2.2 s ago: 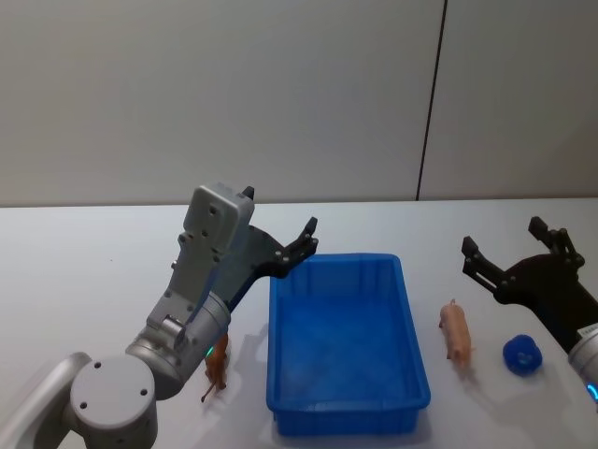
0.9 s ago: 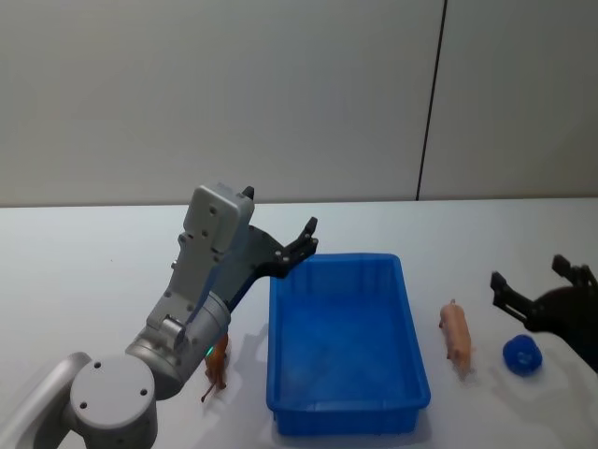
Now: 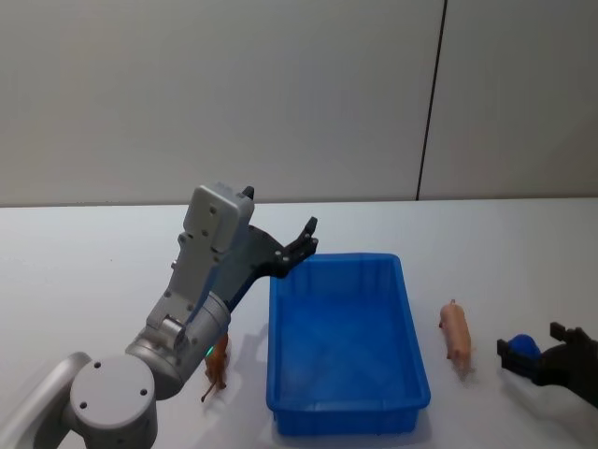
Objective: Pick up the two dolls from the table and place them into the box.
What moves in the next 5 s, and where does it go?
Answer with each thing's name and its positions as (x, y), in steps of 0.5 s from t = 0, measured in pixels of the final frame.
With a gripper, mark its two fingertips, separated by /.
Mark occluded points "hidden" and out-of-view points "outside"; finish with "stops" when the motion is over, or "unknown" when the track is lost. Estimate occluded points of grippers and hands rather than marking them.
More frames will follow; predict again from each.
blue round toy: (522, 355) (522, 355) (519, 350) (505, 310) (451, 276) (373, 291) (347, 310) (321, 329) (301, 344) stops
right gripper: (500, 342)/(553, 326) (498, 354)/(541, 341) (504, 351)/(532, 340) (491, 311)/(519, 300) (442, 282)/(469, 273) (359, 298)/(382, 275) (378, 304)/(411, 279) (397, 310)/(439, 284) (417, 319)/(466, 291) (434, 335)/(483, 310) (435, 346)/(479, 325)

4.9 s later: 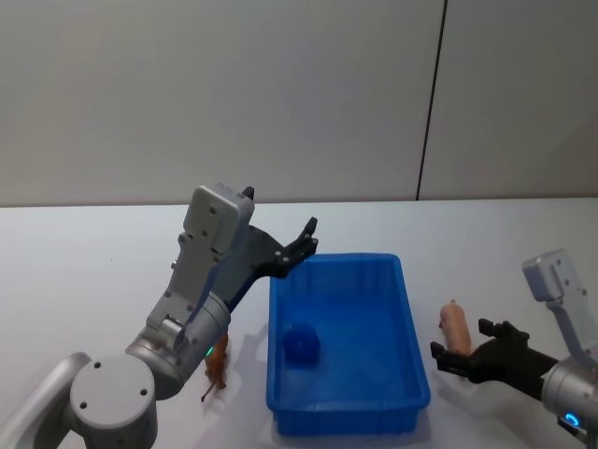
pink toy pig: (456, 336) (456, 336) (452, 318) (430, 282) (403, 289) (379, 328) (364, 351) stops
left gripper: (249, 189)/(314, 219) (249, 189)/(314, 219) (249, 189)/(314, 219) (249, 189)/(314, 219) (249, 189)/(314, 219) (249, 189)/(314, 219) (249, 189)/(314, 219) (244, 193)/(309, 223) (221, 220)/(284, 248) (187, 271)/(246, 297) (179, 309)/(236, 332)
right gripper: (434, 346)/(481, 323) (440, 346)/(470, 333) (446, 332)/(470, 321) (428, 300)/(451, 287) (398, 289)/(426, 268) (366, 294)/(406, 263) (373, 298)/(416, 262) (414, 302)/(460, 268) (430, 302)/(478, 272) (436, 303)/(484, 272) (438, 303)/(486, 272)

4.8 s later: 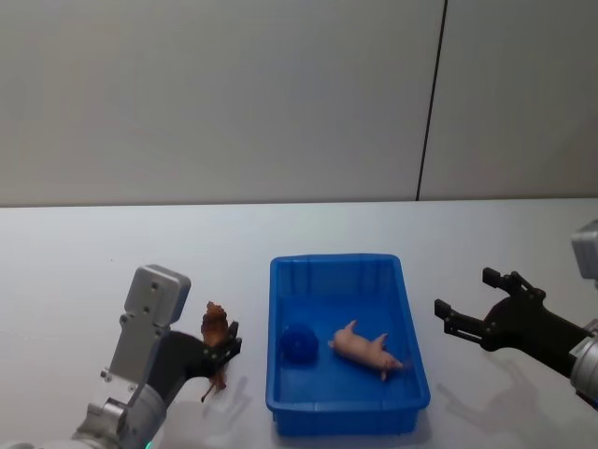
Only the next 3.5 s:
brown toy lion: (216, 345) (216, 345) (216, 345) (228, 319) (241, 293) (253, 267) (314, 307) (364, 322)
left gripper: (178, 300)/(235, 324) (180, 323)/(237, 344) (189, 334)/(240, 350) (204, 313)/(246, 328) (220, 292)/(253, 306) (235, 270)/(259, 284) (286, 262)/(316, 279) (303, 258)/(350, 287)

